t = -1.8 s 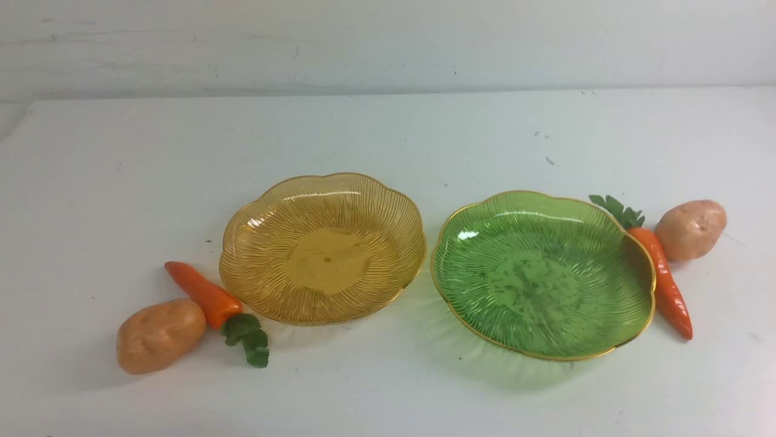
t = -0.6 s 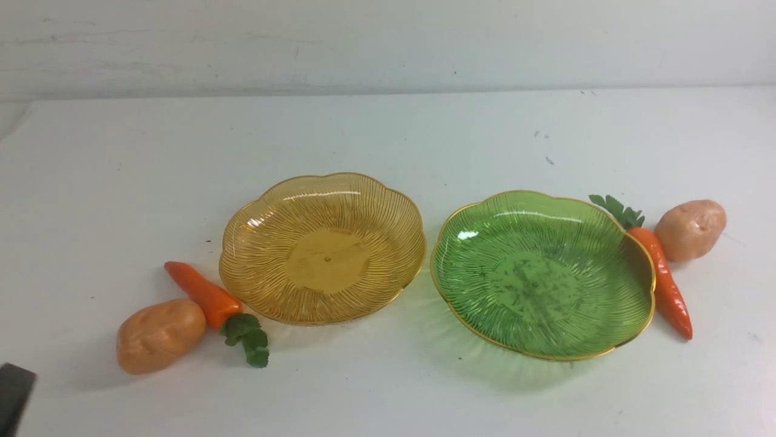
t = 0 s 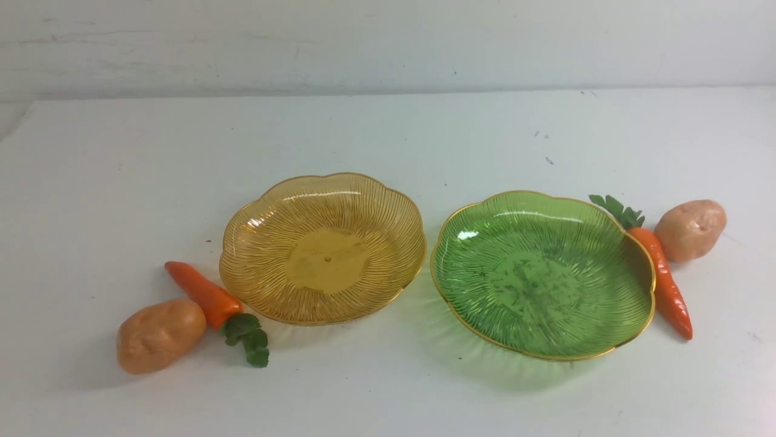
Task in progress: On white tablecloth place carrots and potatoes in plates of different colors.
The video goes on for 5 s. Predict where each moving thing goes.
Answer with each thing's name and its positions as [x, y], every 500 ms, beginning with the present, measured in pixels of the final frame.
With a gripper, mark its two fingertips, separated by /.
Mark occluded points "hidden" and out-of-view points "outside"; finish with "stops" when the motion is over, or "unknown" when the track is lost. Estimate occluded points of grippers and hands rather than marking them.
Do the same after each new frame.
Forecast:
tan potato: [161, 336] [161, 336] [161, 336] [161, 337] [162, 294] [238, 241] [319, 230] [370, 237] [366, 257] [361, 258] [358, 258]
short carrot with leaves: [218, 310] [218, 310] [218, 310] [218, 310] [218, 310] [218, 310] [218, 310] [218, 310] [218, 310] [206, 252] [257, 212]
left gripper: outside [141, 335]/[150, 317] [173, 285]/[187, 268] [185, 332]/[159, 302] [196, 297]/[140, 274] [269, 234]/[210, 228] [261, 219]/[229, 214] [171, 223]/[177, 210] [167, 267]/[204, 259] [184, 209]/[215, 205] [261, 171]/[288, 168]
right gripper: outside outside [761, 386]/[765, 359] [747, 383]/[750, 355] [741, 377]/[744, 349] [740, 370]/[743, 342] [738, 373]/[742, 344] [736, 381]/[739, 353] [735, 384]/[738, 356] [746, 388]/[749, 361] [754, 392]/[757, 365]

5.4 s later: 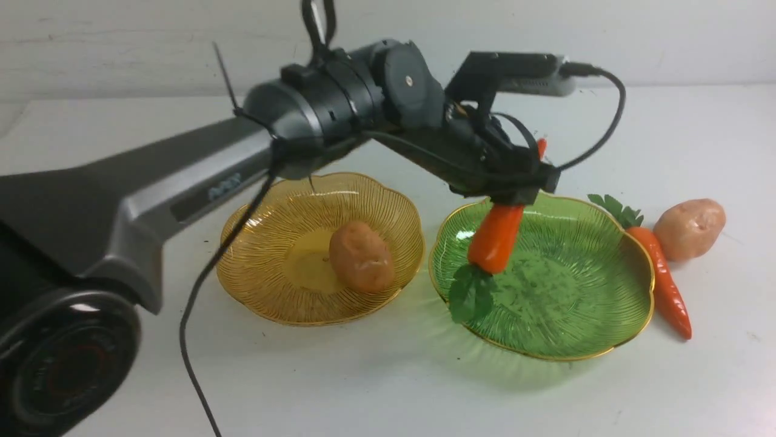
short carrot with leaves: [497, 237] [505, 258] [508, 266] stops
long carrot with leaves: [651, 262] [651, 262] [651, 262] [651, 262] [662, 237] [624, 207] [574, 232] [566, 256] stops
tan potato: [690, 229] [690, 229] [690, 229] [690, 229] hidden hidden [764, 188] [770, 175] [775, 166] stops
left gripper: [515, 203]/[542, 188] [471, 186]/[506, 162] [367, 211]/[397, 184] [223, 262]/[241, 238] [159, 281]/[177, 251] [148, 279]/[166, 247] [149, 277]/[167, 244] [152, 284]/[169, 251] [162, 312]/[180, 282] [167, 329]/[185, 300] [166, 330]/[184, 301]
right gripper: outside [774, 280]/[770, 259] [735, 294]/[731, 264] [672, 316]/[667, 272] [674, 294]/[660, 255] [636, 267]/[627, 220] [615, 270]/[653, 241] outside outside outside [771, 166]/[757, 142]

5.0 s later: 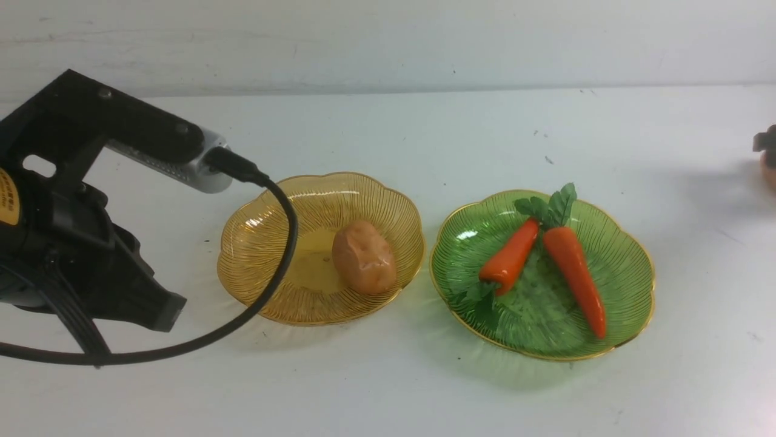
tan potato: [775, 168] [775, 104] [510, 94] [320, 215] [288, 272] [306, 271] stops
left gripper: [166, 330]/[184, 301] [158, 326]/[177, 297] [96, 333]/[114, 299] outside outside outside outside outside [12, 398]/[22, 364] outside outside
right gripper: [771, 166]/[757, 142] [774, 97]/[763, 68] [492, 86]/[526, 74] [296, 211]/[339, 198] [273, 222]/[330, 206] outside outside outside outside outside outside

